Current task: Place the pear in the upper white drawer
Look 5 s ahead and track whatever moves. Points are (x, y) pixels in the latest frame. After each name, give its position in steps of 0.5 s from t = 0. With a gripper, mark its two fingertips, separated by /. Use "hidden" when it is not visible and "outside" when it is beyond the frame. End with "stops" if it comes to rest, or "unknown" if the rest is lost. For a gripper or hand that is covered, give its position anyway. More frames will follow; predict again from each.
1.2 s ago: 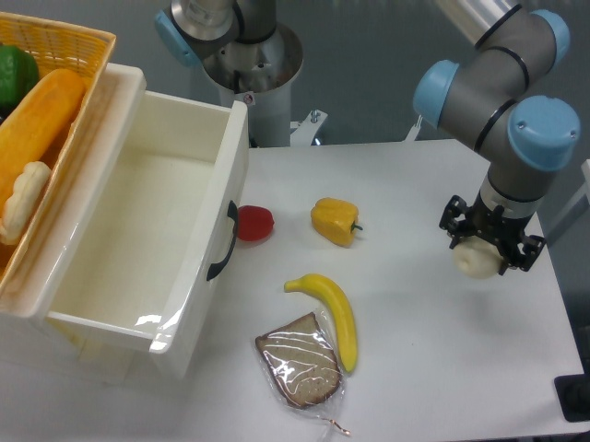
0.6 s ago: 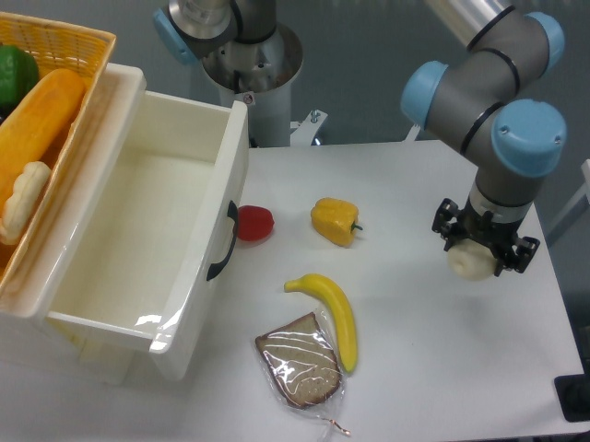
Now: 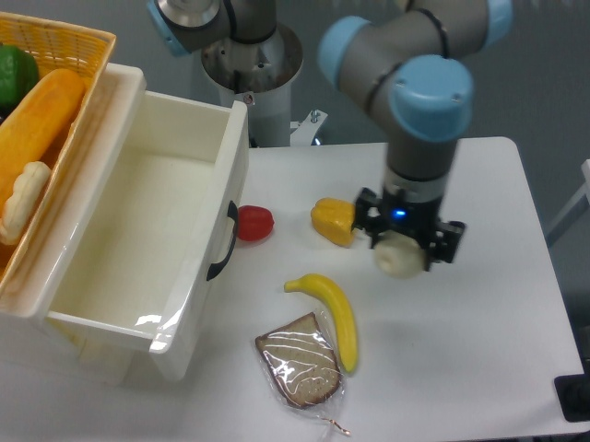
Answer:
pale cream pear: (399, 254) (329, 232) (238, 211) (183, 204) (153, 207) (148, 219) (150, 225) (161, 251) (163, 247) stops
gripper: (414, 261)/(388, 251) (341, 244)/(312, 234) (259, 223)/(228, 213) (189, 213)/(160, 199) (172, 218)/(143, 202) (169, 234)/(138, 214) (174, 239)/(132, 209) (168, 240)/(137, 199) (166, 239)/(130, 198) (268, 232)/(203, 207) (389, 228)/(324, 218)

